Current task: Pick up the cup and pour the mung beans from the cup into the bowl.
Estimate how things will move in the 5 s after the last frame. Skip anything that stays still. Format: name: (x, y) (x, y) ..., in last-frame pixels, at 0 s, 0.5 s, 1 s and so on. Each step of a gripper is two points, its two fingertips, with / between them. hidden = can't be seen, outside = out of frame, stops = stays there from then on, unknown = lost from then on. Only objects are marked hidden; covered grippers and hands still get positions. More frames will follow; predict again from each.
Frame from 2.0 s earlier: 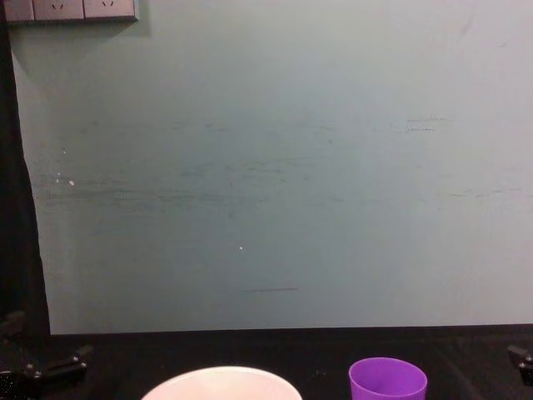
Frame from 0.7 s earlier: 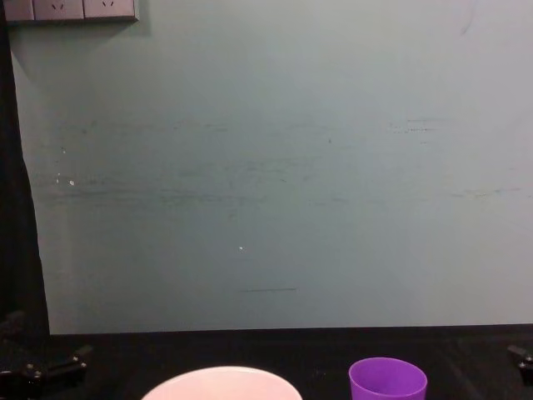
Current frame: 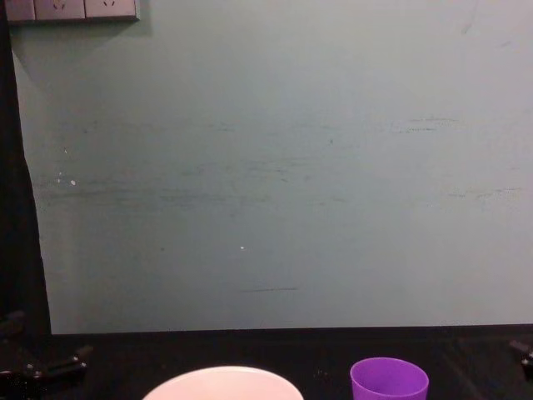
purple plastic cup: (386, 398) (386, 398) (386, 398) (382, 398) (379, 398) (376, 398) (373, 398) stops
right gripper: (512, 349)/(531, 322) (514, 366)/(531, 337) (443, 398)/(497, 373) (383, 398)/(445, 377) (368, 398)/(428, 377) (353, 398)/(411, 377) (342, 398)/(398, 377) (338, 398)/(394, 379) (341, 398)/(390, 378) (342, 398)/(390, 377) (344, 398)/(386, 380)

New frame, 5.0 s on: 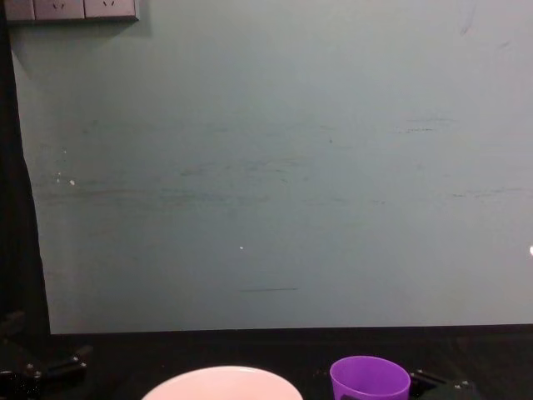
purple plastic cup: (369, 398) (386, 395) (409, 324) (425, 253) (436, 210) stops
right gripper: (344, 398)/(386, 380) (362, 383)/(406, 360) (382, 305)/(428, 288) (397, 230)/(444, 218) (407, 184)/(455, 175) stops

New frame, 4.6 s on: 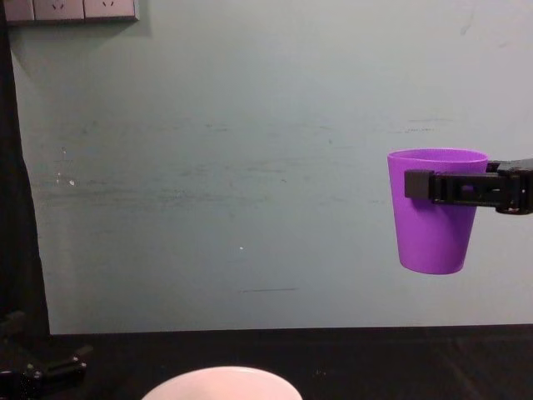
purple plastic cup: (436, 210) (436, 210) (436, 210) (436, 210) (436, 210) (436, 210) (436, 210) (436, 210) (434, 216) (383, 240) (337, 282)
right gripper: (407, 183)/(455, 174) (407, 183)/(455, 174) (407, 183)/(455, 174) (407, 183)/(455, 174) (407, 183)/(455, 174) (407, 183)/(455, 174) (407, 183)/(455, 174) (407, 183)/(455, 174) (407, 191)/(453, 180) (355, 224)/(397, 207) (306, 281)/(342, 245)

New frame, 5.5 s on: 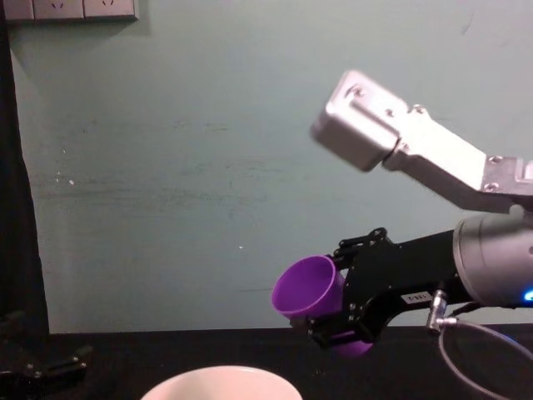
purple plastic cup: (324, 307) (313, 322) (305, 332) (298, 329) (294, 326) (292, 322) (290, 317) (288, 313) (291, 308) (304, 296) (351, 244)
right gripper: (293, 320)/(320, 268) (293, 351)/(302, 282) (293, 364)/(285, 293) (297, 365)/(268, 293) (297, 363)/(263, 297) (298, 361)/(258, 301) (299, 358)/(252, 303) (300, 356)/(246, 305) (297, 348)/(253, 293) (295, 328)/(280, 261) (322, 262)/(353, 200)

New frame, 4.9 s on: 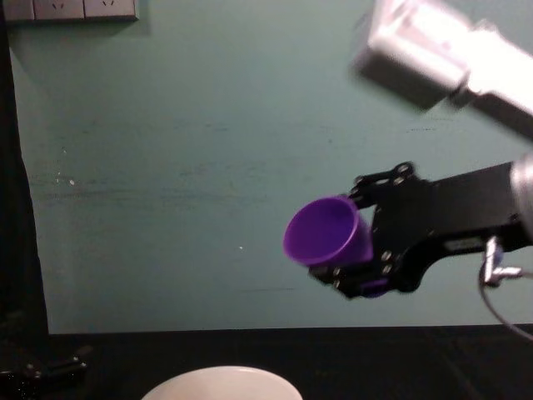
purple plastic cup: (341, 247) (394, 234) (436, 258) (440, 287) (443, 316) (436, 350) (403, 388) (384, 398) stops
right gripper: (311, 269)/(338, 202) (366, 234)/(411, 192) (411, 246)/(457, 218) (416, 273)/(461, 248) (420, 300)/(466, 277) (414, 333)/(458, 311) (383, 375)/(424, 349) (365, 393)/(404, 363) (360, 398)/(399, 372) (356, 398)/(400, 376) (351, 398)/(404, 373)

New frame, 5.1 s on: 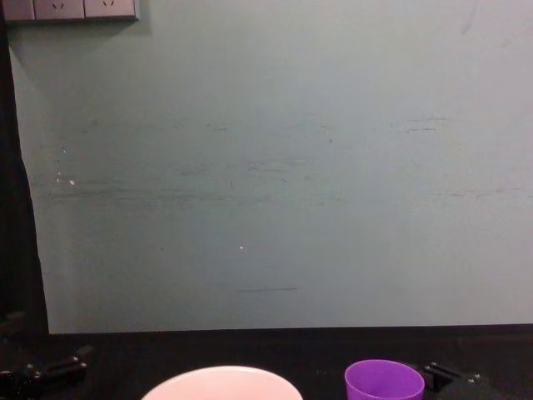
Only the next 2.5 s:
right gripper: (351, 398)/(405, 373) (417, 347)/(473, 322) (479, 304)/(531, 280) (519, 325)/(531, 299) stops

